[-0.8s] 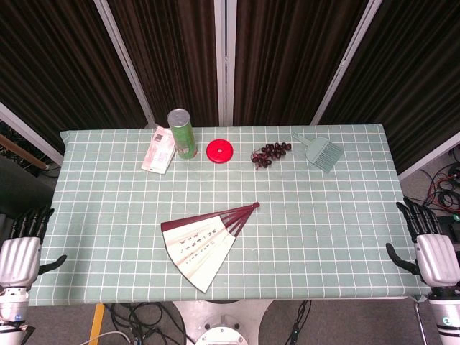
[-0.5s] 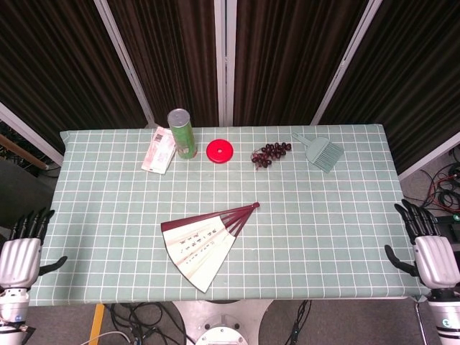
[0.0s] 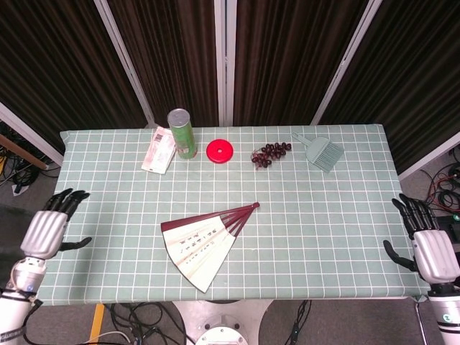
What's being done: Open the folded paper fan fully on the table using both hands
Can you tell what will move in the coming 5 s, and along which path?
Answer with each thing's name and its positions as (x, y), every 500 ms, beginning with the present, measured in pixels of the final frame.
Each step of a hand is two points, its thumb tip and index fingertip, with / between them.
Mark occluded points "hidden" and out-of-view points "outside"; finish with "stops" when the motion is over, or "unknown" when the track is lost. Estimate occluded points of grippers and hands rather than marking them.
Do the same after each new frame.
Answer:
paper folding fan with red ribs: (203, 242) (203, 242) (203, 242) (203, 242) (203, 242) (201, 239) (193, 224) (183, 202) (193, 206) (200, 207) (195, 203)
left robot hand: (91, 239)/(89, 194) (154, 214)/(163, 190) (190, 216)/(199, 195) (204, 222)/(213, 203) (207, 225)/(216, 210) (206, 222)/(210, 211) (195, 212)/(196, 203) (180, 199)/(178, 190) (188, 204)/(187, 194) (195, 206)/(194, 197) (192, 203)/(188, 194)
right robot hand: (385, 241)/(392, 199) (382, 236)/(388, 194) (386, 236)/(393, 195) (389, 238)/(396, 196) (391, 238)/(399, 196) (389, 237)/(396, 195) (365, 240)/(366, 199) (302, 245)/(291, 212) (251, 228)/(238, 203) (222, 219)/(217, 194) (223, 204)/(227, 189)

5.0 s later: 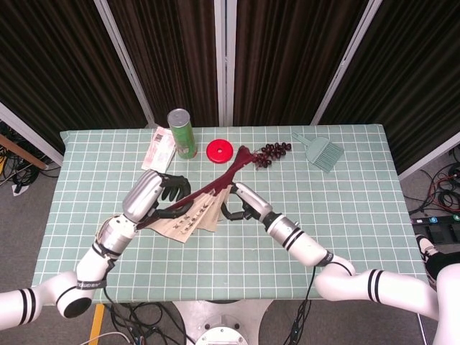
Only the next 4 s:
paper folding fan with red ribs: (195, 203) (210, 194) (218, 191) (222, 192) (225, 198) (227, 208) (228, 211) stops
left robot hand: (192, 203)/(188, 194) (171, 205)/(167, 198) (162, 211)/(163, 204) (166, 216)/(173, 207) (171, 225)/(182, 214) (181, 238)/(197, 220) (184, 245)/(202, 212) (158, 237)/(166, 193) (121, 224)/(116, 178)
right robot hand: (223, 204)/(227, 189) (250, 183)/(241, 175) (278, 180)/(270, 171) (284, 190)/(277, 180) (292, 202)/(286, 193) (299, 215)/(290, 194) (312, 225)/(302, 189) (335, 228)/(330, 185) (353, 224)/(354, 181)

